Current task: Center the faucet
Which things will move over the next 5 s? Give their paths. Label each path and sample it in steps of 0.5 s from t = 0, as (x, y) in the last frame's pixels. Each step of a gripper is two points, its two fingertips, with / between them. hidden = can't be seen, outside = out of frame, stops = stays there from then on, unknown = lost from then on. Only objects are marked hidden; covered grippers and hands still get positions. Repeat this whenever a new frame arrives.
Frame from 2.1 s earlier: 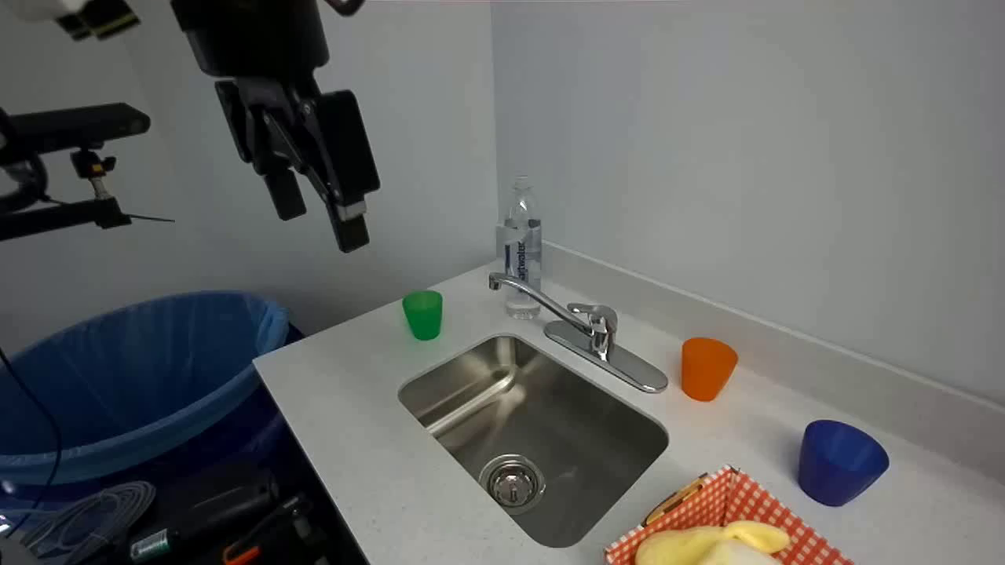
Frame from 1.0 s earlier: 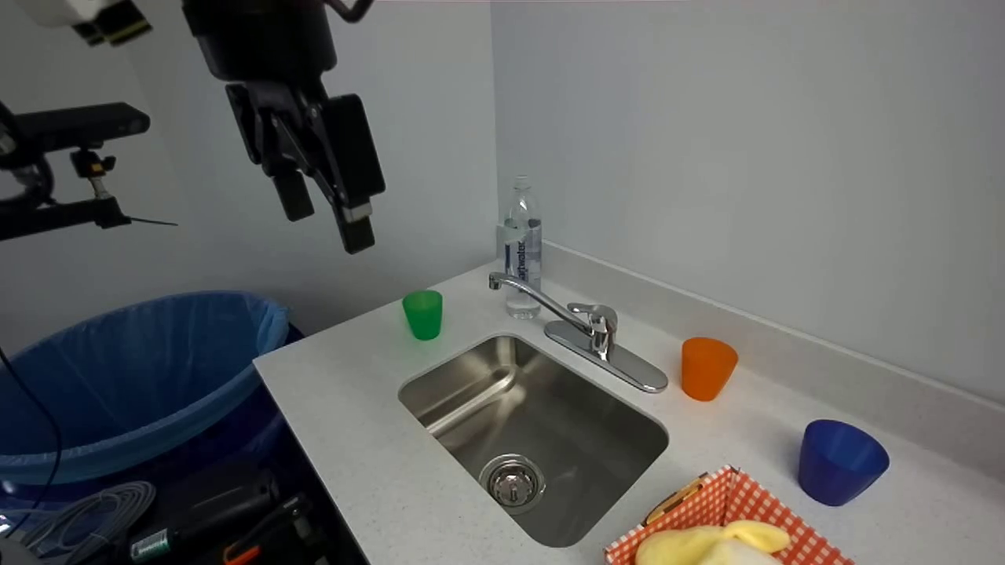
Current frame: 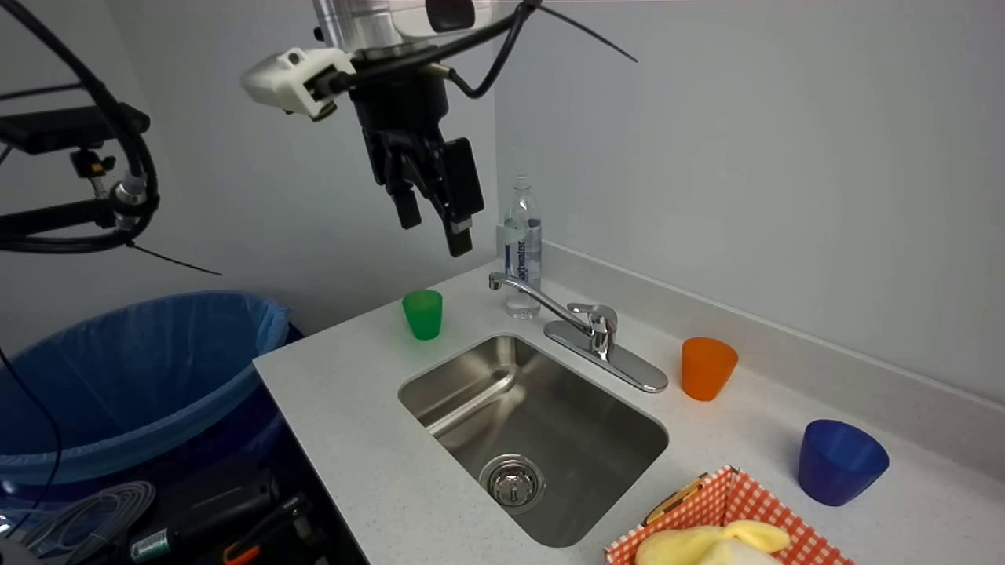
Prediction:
gripper: (462, 252)/(416, 228) (468, 246)/(444, 222) (467, 253)/(455, 227) (468, 251)/(456, 226) (472, 258)/(460, 232) (508, 258)/(493, 232) (510, 257)/(491, 233) (523, 259)/(505, 236) (543, 262)/(527, 238) (539, 261)/(530, 236) (534, 262)/(526, 240)

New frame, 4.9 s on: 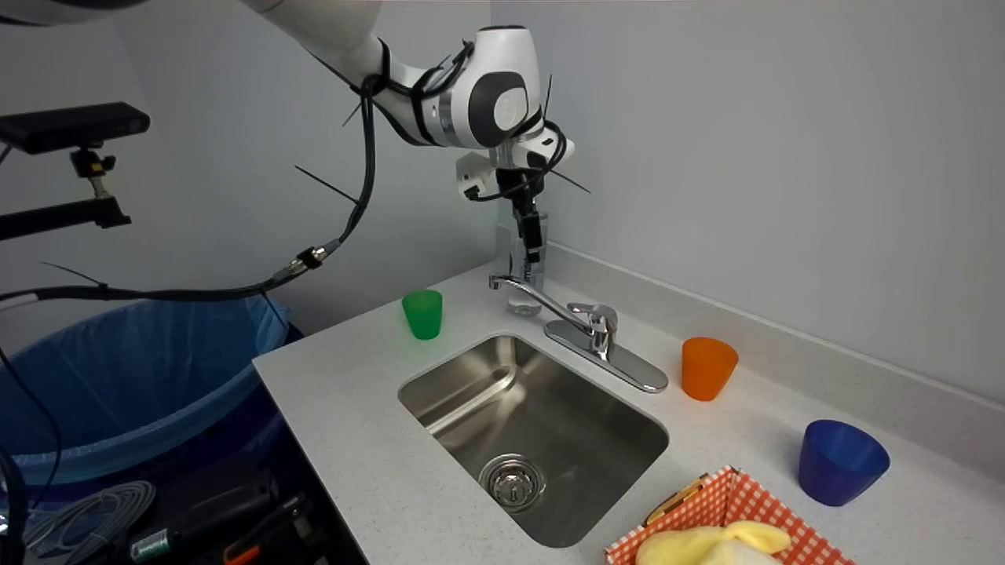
gripper: (535, 262)/(526, 239) (533, 260)/(529, 250) (527, 259)/(527, 259) (525, 258)/(525, 258) (519, 287)/(517, 282) (525, 290)/(522, 281) (519, 289)/(518, 288) (510, 258)/(510, 258) (505, 237)/(505, 237) (508, 262)/(508, 262) (511, 272)/(511, 272)

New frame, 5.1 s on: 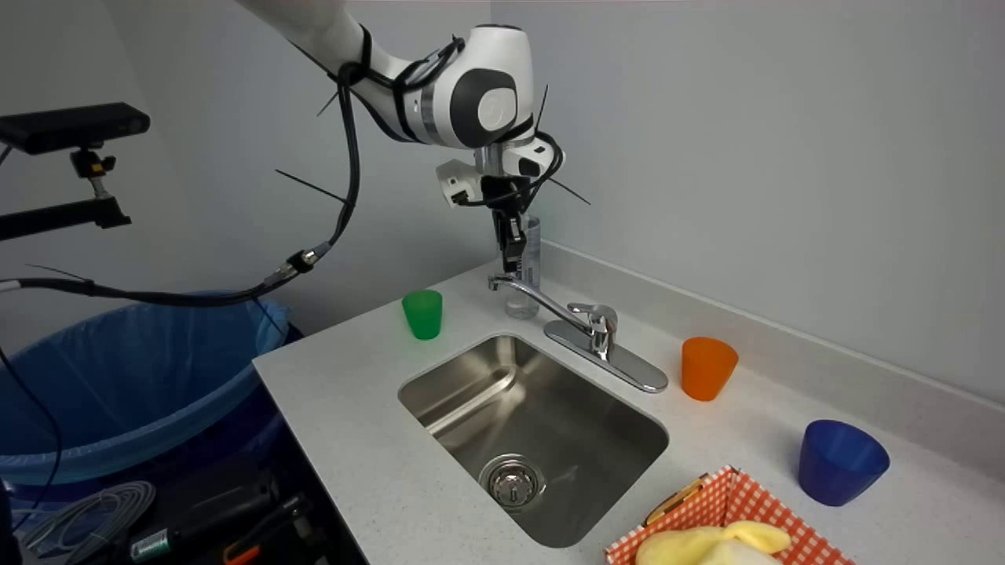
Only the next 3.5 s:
chrome faucet spout: (542, 300) (542, 300) (541, 303) (540, 307) (541, 313) (546, 321) stops
gripper: (511, 272)/(511, 272) (511, 274)/(511, 273) (503, 277)/(503, 277) (496, 288)/(496, 287) (513, 305)/(512, 305) (524, 318)/(524, 318) (547, 312)/(546, 312) (592, 287)/(592, 286)

